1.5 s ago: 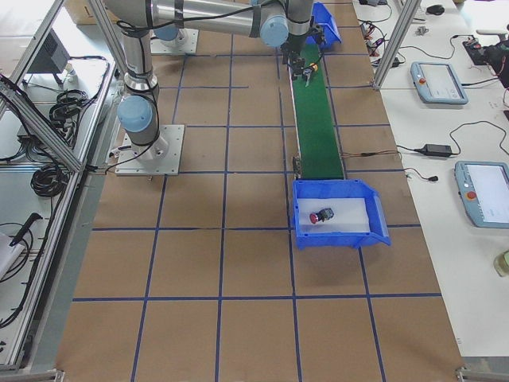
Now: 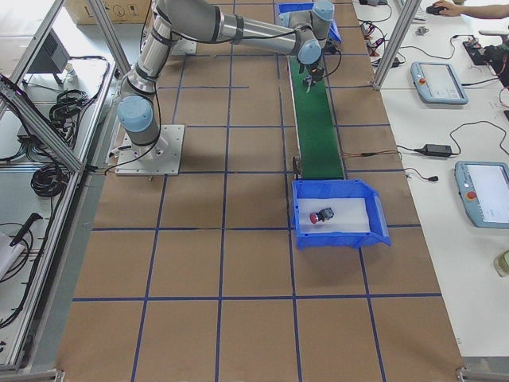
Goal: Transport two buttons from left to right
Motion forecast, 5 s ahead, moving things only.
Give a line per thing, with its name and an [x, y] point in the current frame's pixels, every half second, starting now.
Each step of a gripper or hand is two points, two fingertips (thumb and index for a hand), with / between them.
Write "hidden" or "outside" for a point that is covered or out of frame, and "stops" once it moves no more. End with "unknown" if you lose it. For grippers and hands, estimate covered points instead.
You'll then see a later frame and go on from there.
yellow-capped push button: [310, 80] [311, 82] [311, 84] [319, 93] [326, 101] [327, 127] [328, 157] [335, 179] [345, 196] [353, 211] [352, 215]
robot gripper: [309, 92]/[307, 80] [309, 92]/[307, 82] [310, 94]/[308, 83] [318, 101]/[316, 93] [325, 108]/[323, 102] [326, 134]/[324, 128] [327, 164]/[324, 158] [334, 186]/[331, 180] [344, 204]/[341, 197] [353, 219]/[350, 212] [353, 222]/[349, 216]
human hand: [438, 14]/[431, 6] [438, 14]/[431, 6] [439, 14]/[431, 6] [444, 14]/[438, 4] [450, 14]/[443, 3] [455, 18]/[448, 11] [460, 24]/[453, 19] [462, 26]/[455, 22] stops

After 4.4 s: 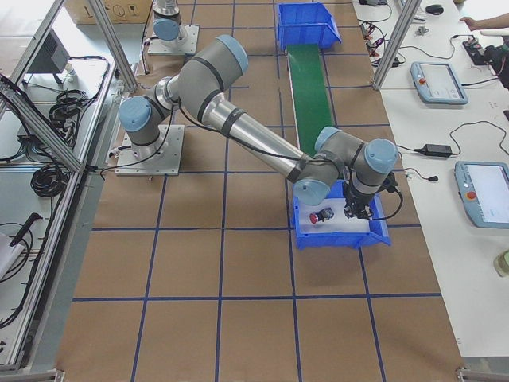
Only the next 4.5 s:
robot gripper: [353, 218]/[350, 212] [353, 221]/[349, 215] [352, 224]/[348, 218] [351, 227]/[346, 219] [361, 219]/[356, 211] [371, 208]/[366, 201] [362, 148]/[359, 142] [349, 90]/[348, 84] [315, 81]/[314, 75] [284, 78]/[284, 71]

